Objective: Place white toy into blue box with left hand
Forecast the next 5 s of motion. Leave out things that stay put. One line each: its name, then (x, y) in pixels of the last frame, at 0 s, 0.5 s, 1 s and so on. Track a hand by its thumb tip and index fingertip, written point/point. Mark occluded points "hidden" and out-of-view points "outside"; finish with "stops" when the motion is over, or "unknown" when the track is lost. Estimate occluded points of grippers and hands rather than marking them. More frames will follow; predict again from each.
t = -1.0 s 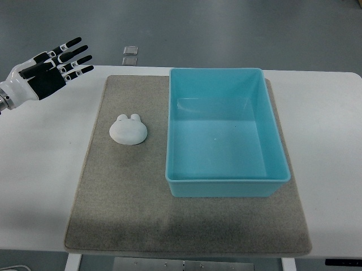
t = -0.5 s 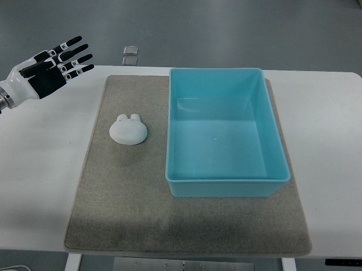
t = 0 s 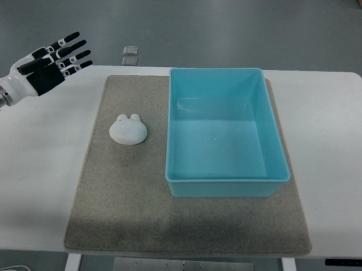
white bunny toy: (128, 130) (128, 130) (128, 130) (128, 130) (128, 130) (128, 130) (126, 130) (123, 123) (119, 91) (136, 57) (191, 76)
black and white robot hand: (71, 50)/(79, 33) (88, 76)/(94, 46) (89, 100)/(100, 61) (97, 118)/(114, 75) (109, 129)/(128, 84) (118, 143)/(140, 101) (123, 142)/(138, 113) (125, 131)/(133, 113) (122, 98)/(129, 80) (140, 65)/(148, 46) (193, 86)/(204, 67)

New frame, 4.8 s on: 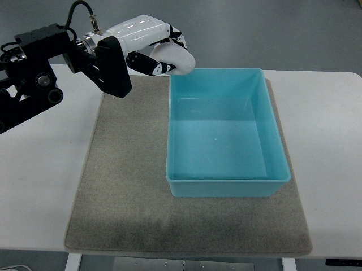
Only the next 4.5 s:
white bunny toy: (173, 58) (214, 101) (215, 119) (215, 135) (210, 131) stops
black and white robot hand: (176, 68)/(186, 47) (215, 110)/(229, 92) (208, 124)/(230, 99) (199, 136)/(231, 104) (180, 108)/(203, 69) (131, 70)/(145, 29) (78, 52)/(87, 24) (68, 60)/(77, 42) (73, 62)/(82, 46) (78, 62)/(87, 47)

